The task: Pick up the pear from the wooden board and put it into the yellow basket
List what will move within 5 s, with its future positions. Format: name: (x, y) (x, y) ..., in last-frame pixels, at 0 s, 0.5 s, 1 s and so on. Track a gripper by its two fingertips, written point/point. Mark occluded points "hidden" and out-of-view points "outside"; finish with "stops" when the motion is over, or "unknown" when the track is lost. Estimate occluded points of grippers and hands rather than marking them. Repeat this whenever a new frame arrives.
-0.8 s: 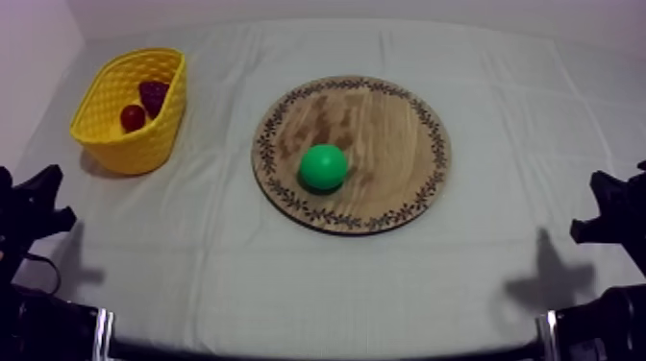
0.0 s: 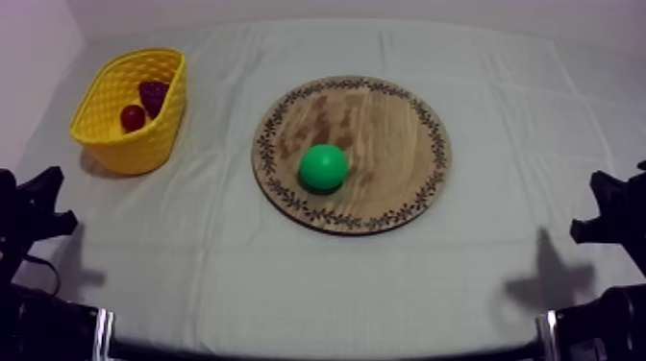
robot's left gripper: (63, 176)/(63, 176) (45, 139)/(45, 139) (63, 54)/(63, 54) (142, 10)/(142, 10) (227, 44)/(227, 44) (279, 105)/(279, 105) (294, 114)/(305, 120) (262, 108)/(326, 142) (275, 127)/(341, 152) (284, 143)/(346, 166) (289, 153)/(349, 176)

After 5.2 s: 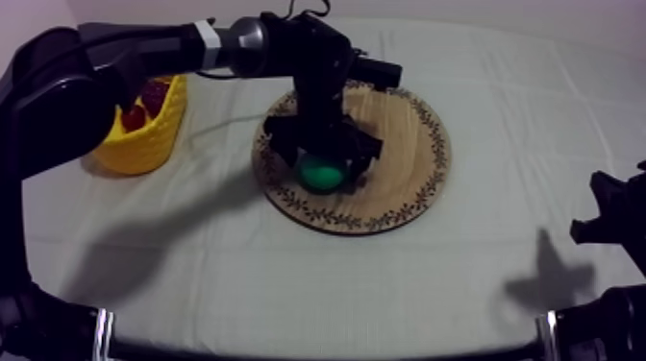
green pear: (324, 167) (321, 166) (306, 147) (206, 111) (132, 79) (114, 80) (116, 88) (127, 102) (145, 125) stops
robot's left gripper: (291, 155)/(349, 176) (301, 154)/(342, 170) (289, 134)/(328, 149) (209, 100)/(249, 115) (119, 62)/(156, 71) (109, 83)/(145, 85) (113, 91)/(147, 91) (101, 82)/(155, 81) (81, 57)/(120, 51) (34, 24)/(39, 23) (10, 66)/(10, 66)

